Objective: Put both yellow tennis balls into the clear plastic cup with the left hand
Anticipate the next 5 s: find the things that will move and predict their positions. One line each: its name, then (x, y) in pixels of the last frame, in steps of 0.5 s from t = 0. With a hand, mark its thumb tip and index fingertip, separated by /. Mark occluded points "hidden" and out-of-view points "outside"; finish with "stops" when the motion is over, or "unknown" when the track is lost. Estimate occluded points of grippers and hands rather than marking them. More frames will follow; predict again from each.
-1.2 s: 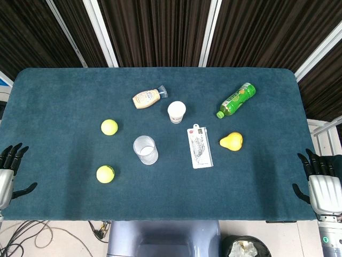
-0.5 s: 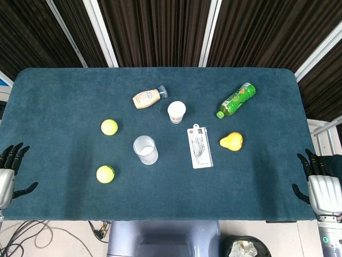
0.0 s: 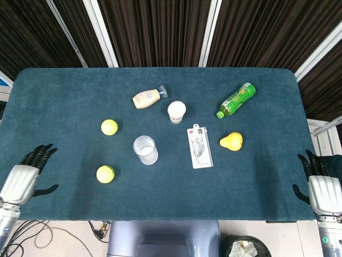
yellow tennis ball: (105, 174) (105, 174) (105, 174) (105, 174) (104, 173) (107, 163) (132, 139) (146, 142) (149, 146) (146, 147) (150, 155)
left hand: (58, 185)/(57, 148) (93, 187)/(107, 156) (109, 190)/(125, 163) (107, 188)/(120, 165) (104, 183)/(113, 165) (108, 173)/(116, 156) (133, 149)/(142, 131) (146, 152)/(157, 134) (149, 156)/(161, 138) (144, 155)/(156, 135) (132, 152)/(145, 127)
right hand: (293, 185)/(298, 155) (295, 185)/(300, 154) (297, 184)/(303, 154) (298, 184)/(305, 154) (299, 185)/(306, 154) (300, 184)/(307, 154) (299, 185)/(306, 154) (300, 184)/(308, 154) (302, 184)/(309, 154) (300, 184)/(307, 154) (300, 185)/(306, 155)

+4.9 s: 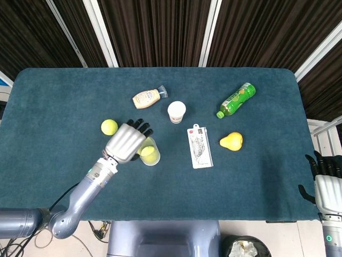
yellow tennis ball: (109, 127) hidden (109, 127) (109, 127) (111, 128) (113, 127) (126, 123) (140, 134) (149, 147) (148, 149) (148, 150)
left hand: (139, 155)/(153, 131) (112, 142)/(122, 116) (105, 138)/(114, 113) (107, 140)/(115, 116) (110, 140)/(118, 119) (114, 136)/(121, 118) (126, 133)/(134, 114) (139, 144)/(148, 124) (147, 156)/(159, 136) (136, 156)/(150, 131) (106, 159)/(120, 134)
right hand: (299, 185)/(306, 155) (301, 185)/(307, 155) (300, 185)/(306, 155) (300, 185)/(306, 155) (299, 185)/(305, 155) (300, 184)/(307, 155) (300, 184)/(308, 154) (301, 183)/(310, 153) (304, 182)/(313, 153) (304, 182)/(313, 153) (302, 183)/(310, 153)

